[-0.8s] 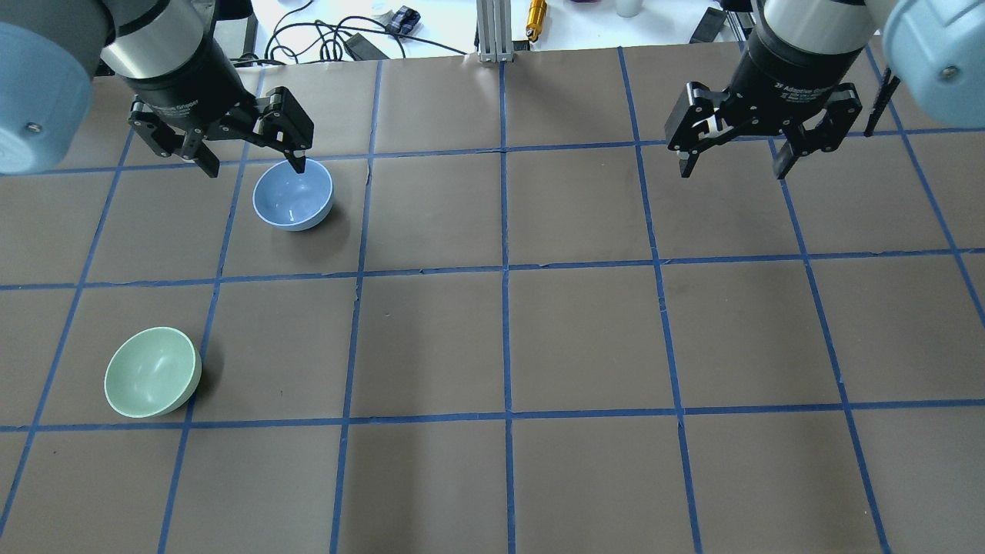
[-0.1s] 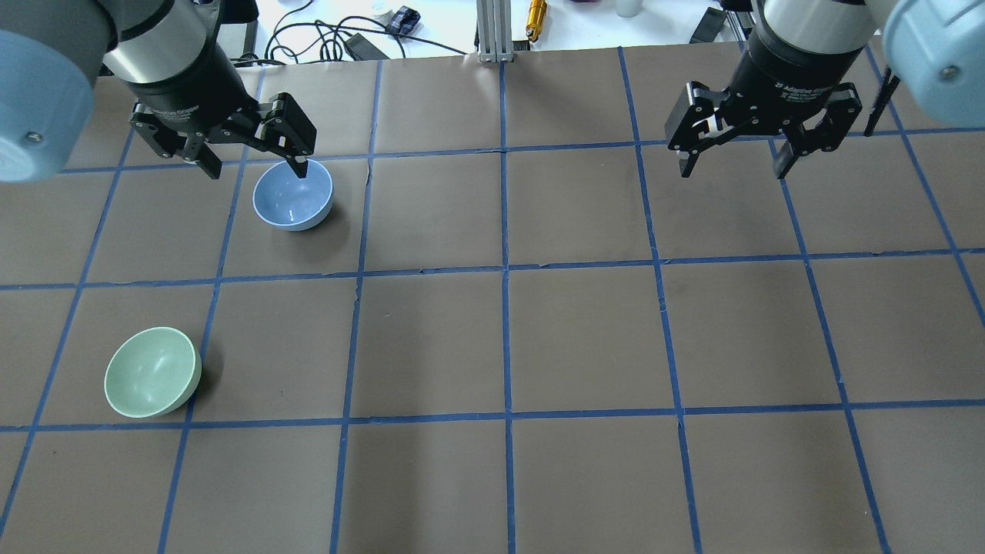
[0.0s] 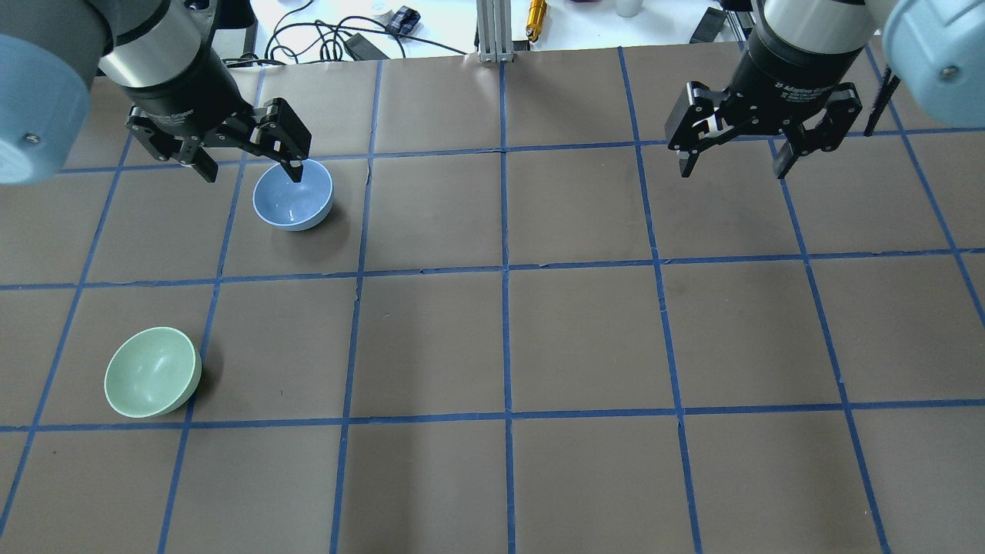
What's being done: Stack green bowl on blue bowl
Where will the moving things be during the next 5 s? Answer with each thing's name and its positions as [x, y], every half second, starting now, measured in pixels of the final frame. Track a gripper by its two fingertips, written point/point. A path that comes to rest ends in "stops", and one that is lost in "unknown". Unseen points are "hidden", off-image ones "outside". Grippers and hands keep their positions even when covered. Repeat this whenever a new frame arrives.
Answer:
green bowl: [152, 372] [152, 372] [152, 372] [152, 372] [152, 372] [152, 372] [152, 372] [149, 365] [143, 331] [181, 252] [257, 177]
robot's left gripper: [220, 176]/[297, 176] [207, 188]/[282, 190] [158, 224]/[225, 225] [110, 271]/[169, 276] [66, 328]/[120, 336] [77, 351]/[126, 357] [105, 362]/[137, 365] [121, 366]/[124, 366] [102, 328]/[104, 328] [142, 221]/[144, 221] [222, 178]/[225, 178]

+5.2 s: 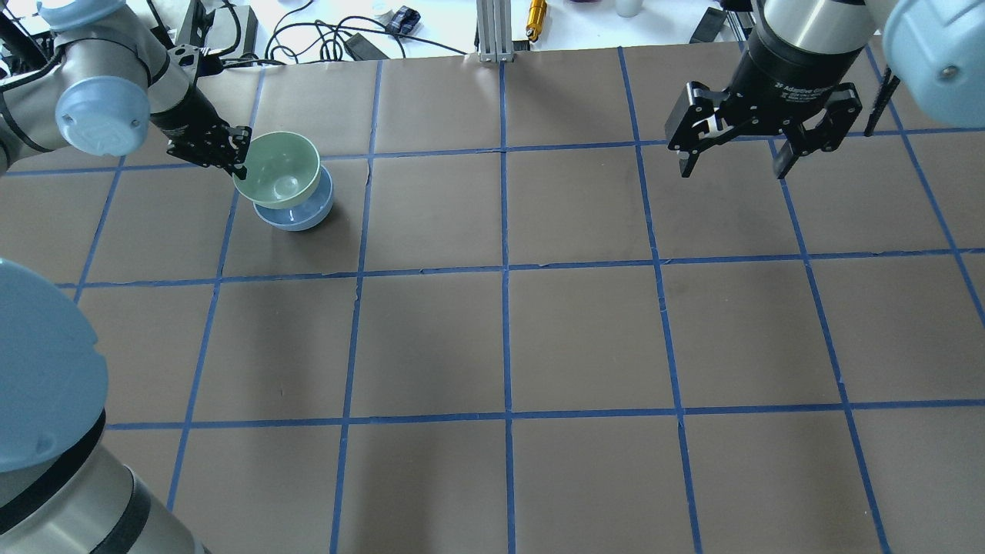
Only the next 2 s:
green bowl: [277, 171] [284, 176] [286, 183] stops
robot's left gripper: [238, 176]/[241, 175] [248, 182]/[251, 181] [234, 177]/[268, 173] [244, 163]/[305, 157] [247, 159]/[322, 156]

